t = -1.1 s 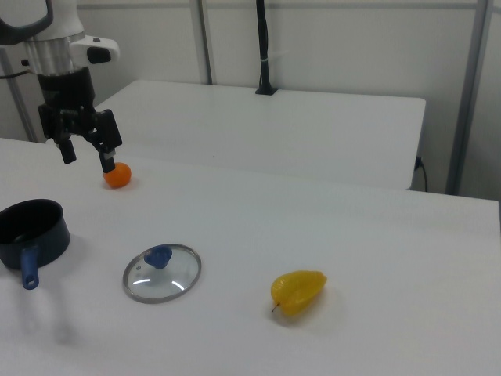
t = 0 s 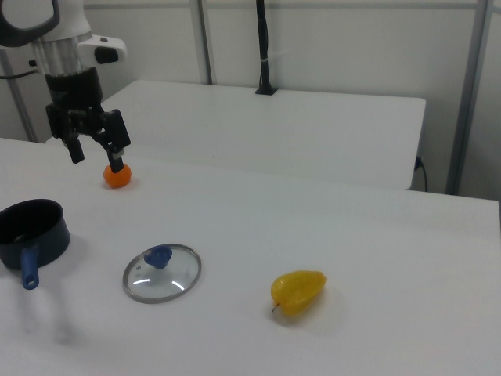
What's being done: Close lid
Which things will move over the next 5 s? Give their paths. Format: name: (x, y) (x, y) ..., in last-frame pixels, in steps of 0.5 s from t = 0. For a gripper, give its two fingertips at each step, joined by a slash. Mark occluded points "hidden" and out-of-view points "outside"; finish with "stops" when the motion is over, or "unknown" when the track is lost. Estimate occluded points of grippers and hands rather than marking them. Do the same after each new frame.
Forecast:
glass lid with blue knob: (162, 273) (162, 273) (162, 273) (161, 272) (159, 271) (143, 246) (126, 217) (89, 206) (40, 205) (22, 207) (22, 211)
black robot gripper: (78, 161)/(117, 170) (100, 196)/(137, 206) (122, 231)/(157, 241) (137, 252)/(167, 262) (143, 256)/(165, 264) (128, 231)/(150, 238) (111, 203)/(132, 209) (73, 192)/(95, 197) (24, 193)/(45, 195) (5, 195)/(26, 195) (5, 199)/(25, 196)

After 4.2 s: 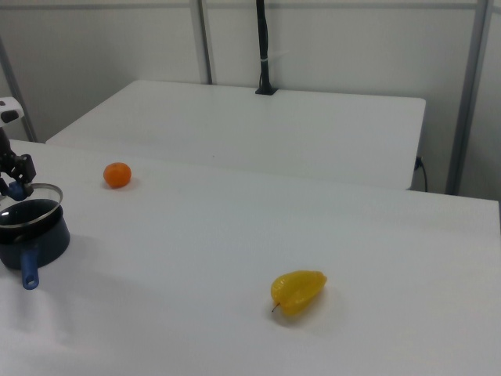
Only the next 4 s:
glass lid with blue knob: (23, 204) (22, 209) (22, 213) (21, 217) (21, 219) (22, 220) (23, 220) stops
black robot gripper: (5, 193)/(27, 195) (5, 197)/(26, 196) (4, 201)/(24, 196) (4, 205)/(23, 197) (2, 209)/(23, 201) (15, 201)/(40, 197) (37, 187)/(67, 187) (59, 173)/(95, 178) (75, 168)/(112, 177)

